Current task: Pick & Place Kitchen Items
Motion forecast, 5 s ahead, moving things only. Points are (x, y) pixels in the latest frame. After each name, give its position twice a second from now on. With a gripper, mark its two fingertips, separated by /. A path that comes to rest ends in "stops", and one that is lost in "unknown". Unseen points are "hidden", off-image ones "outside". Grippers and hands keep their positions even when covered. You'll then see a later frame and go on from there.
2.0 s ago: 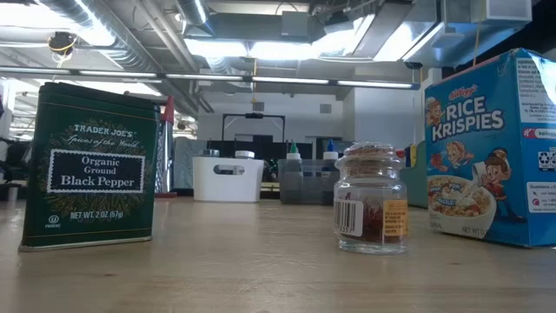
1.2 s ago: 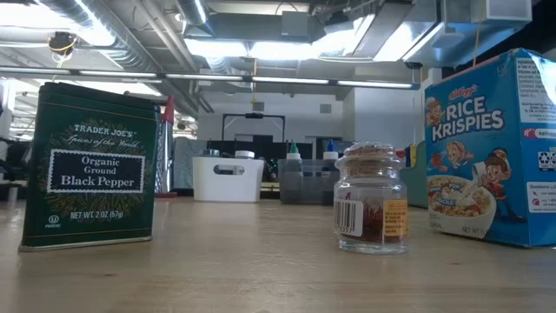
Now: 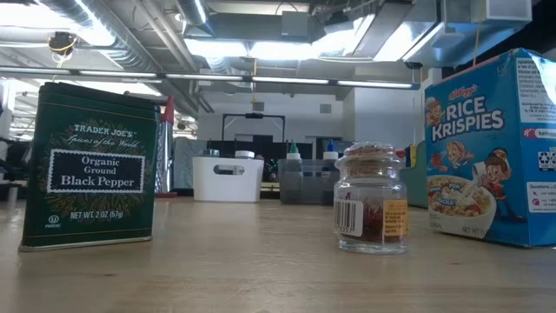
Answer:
robot's left gripper: outside outside outside outside outside outside outside outside/(249, 7) outside/(249, 7) (270, 4)/(245, 16) outside/(243, 6)
robot's right gripper: outside outside outside outside outside outside outside outside/(250, 4) outside/(251, 2) stops

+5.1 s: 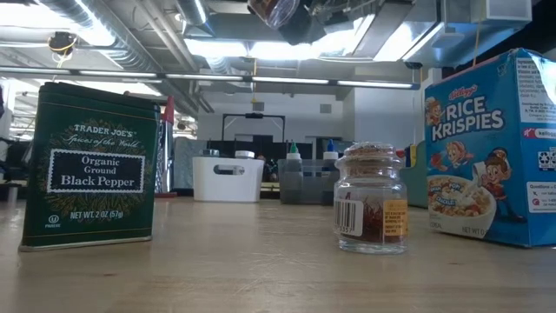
glass spice jar with silver lid: (269, 5) (269, 5) (268, 4) (268, 3) (270, 5) (263, 11) (251, 21) (238, 31) (226, 76) (213, 130) (212, 163)
robot's left gripper: outside/(244, 1) outside/(247, 3) outside outside outside/(260, 2) outside outside/(262, 2) (257, 19)/(236, 25) (234, 67)/(224, 68) (216, 130)/(219, 129) (223, 171)/(225, 171)
robot's right gripper: outside outside outside outside outside outside outside/(249, 15) (282, 21)/(282, 54) (326, 37)/(322, 64) (354, 38)/(351, 51) (354, 39)/(351, 52)

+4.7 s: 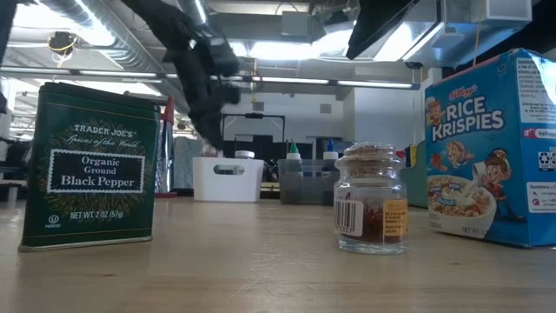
glass spice jar with silver lid: (208, 152) (214, 170) stops
blue Rice Krispies box: (495, 150) (495, 150) (495, 150) (495, 150) (495, 150) (495, 150) (495, 150) (495, 150) (497, 150) (485, 137) (454, 105)
robot's left gripper: (218, 152)/(220, 151) (223, 178)/(225, 178) (222, 180)/(224, 180) (222, 180)/(224, 180) (220, 148)/(224, 144) (216, 128)/(219, 120) (211, 113)/(209, 109) (203, 110)/(201, 107) stops
robot's right gripper: (354, 38)/(351, 51) (354, 39)/(350, 51) (353, 38)/(349, 51) (353, 38)/(349, 51) (357, 31)/(351, 48) outside/(417, 13) (445, 2)/(473, 49) (448, 50)/(479, 83) (457, 95)/(481, 116) (466, 108)/(477, 116) (458, 74)/(462, 83)

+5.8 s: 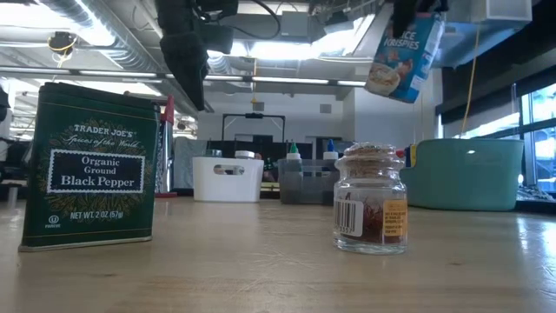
blue Rice Krispies box: (405, 55) (473, 65) (451, 85) (453, 110) (449, 119) (449, 116) (451, 110) (449, 135) (446, 160) (443, 169) (443, 170)
robot's right gripper: (400, 30)/(405, 35) (470, 38)/(475, 44) (449, 61)/(451, 64) (448, 88)/(450, 90) (442, 101)/(442, 102) (442, 96)/(442, 99) (443, 89)/(443, 92) (441, 115)/(441, 117) (437, 137)/(437, 138) (433, 144)/(432, 144) (429, 144)/(428, 142)

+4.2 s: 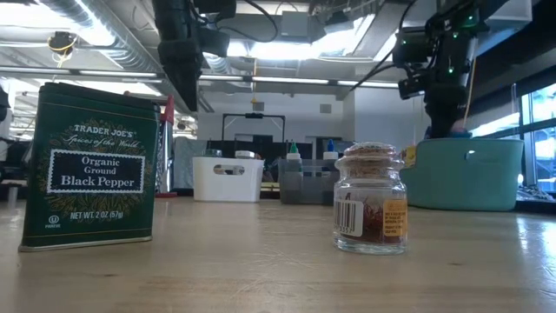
brown seasoning packet: hidden hidden hidden hidden hidden hidden hidden hidden hidden (554, 148) (517, 123)
robot's left gripper: (194, 111)/(193, 111) (194, 111)/(193, 111) (194, 111)/(193, 111) (190, 112)/(189, 111) (183, 113)/(181, 111) (181, 110)/(177, 108) (188, 105)/(183, 104) (190, 104)/(185, 102) (197, 116)/(193, 116) (217, 136)/(205, 135) (227, 133)/(212, 130)
robot's right gripper: (436, 143)/(436, 143) (429, 143)/(428, 144) (418, 133)/(419, 130) (426, 82)/(425, 89) (475, 35)/(470, 57) (534, 35)/(549, 50) outside outside outside outside (547, 122)/(547, 123)

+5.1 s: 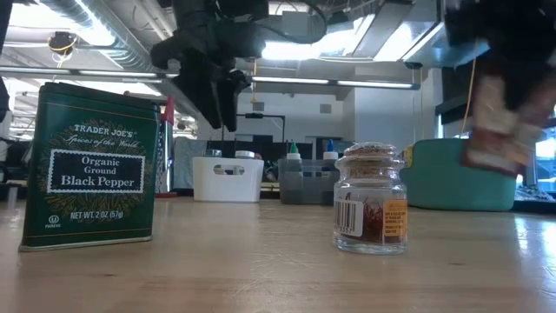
brown seasoning packet: (508, 117) (397, 76) (365, 88) (356, 86) (348, 79) (344, 75) (343, 75) (344, 76) (339, 86) (287, 70) (239, 78)
robot's left gripper: (232, 131)/(218, 129) (301, 80)/(291, 66) (336, 43)/(333, 29) (353, 42)/(354, 28) (350, 59)/(352, 49) (350, 67)/(352, 58) (352, 77)/(353, 72) (350, 79)/(350, 78) (344, 87)/(344, 87) (298, 74)/(298, 74) (242, 76)/(242, 76)
robot's right gripper: (518, 103)/(518, 103) (402, 65)/(402, 65) (368, 81)/(368, 81) (361, 76)/(361, 76) (352, 68)/(352, 68) (350, 65)/(350, 65) (349, 65)/(349, 65) (348, 66)/(348, 67) (348, 69)/(348, 71) (367, 61)/(367, 62) (383, 70)/(384, 70)

